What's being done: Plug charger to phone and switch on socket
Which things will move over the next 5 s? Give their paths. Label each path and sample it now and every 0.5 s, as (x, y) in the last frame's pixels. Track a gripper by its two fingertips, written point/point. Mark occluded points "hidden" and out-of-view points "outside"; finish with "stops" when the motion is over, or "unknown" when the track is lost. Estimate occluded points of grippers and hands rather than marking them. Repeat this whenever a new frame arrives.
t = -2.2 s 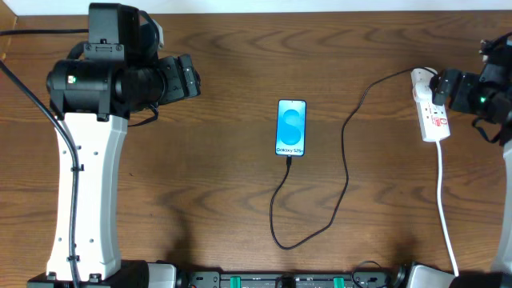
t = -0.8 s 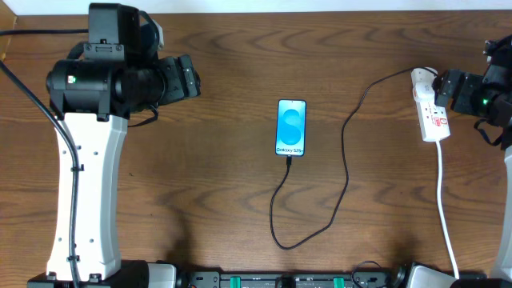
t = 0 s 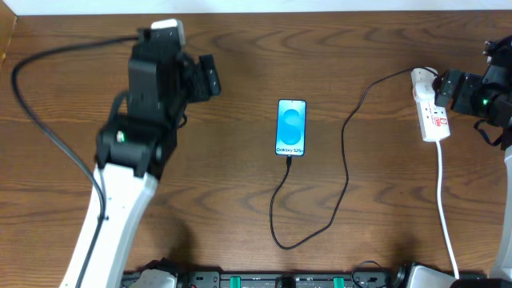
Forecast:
left gripper: (166, 70)/(211, 69) (146, 91)/(191, 86) (135, 135)/(176, 128) (136, 154)/(176, 147) (139, 160)/(181, 155) stops
right gripper: (433, 86)/(470, 90) (433, 86)/(470, 90) (433, 86)/(470, 90) (433, 86)/(470, 90) (433, 86)/(470, 90) (433, 86)/(470, 90) (433, 86)/(470, 90) (432, 85)/(470, 89) (418, 95)/(458, 96) (382, 122)/(430, 118) (375, 154)/(422, 149)

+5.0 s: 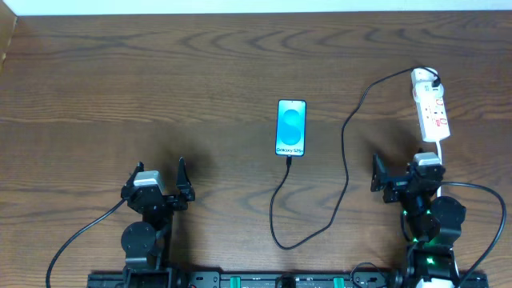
right gripper: (375, 154)/(422, 149) (378, 166)/(425, 165) (383, 163)/(431, 163) (388, 160)/(438, 161) (393, 157)/(443, 159) stops

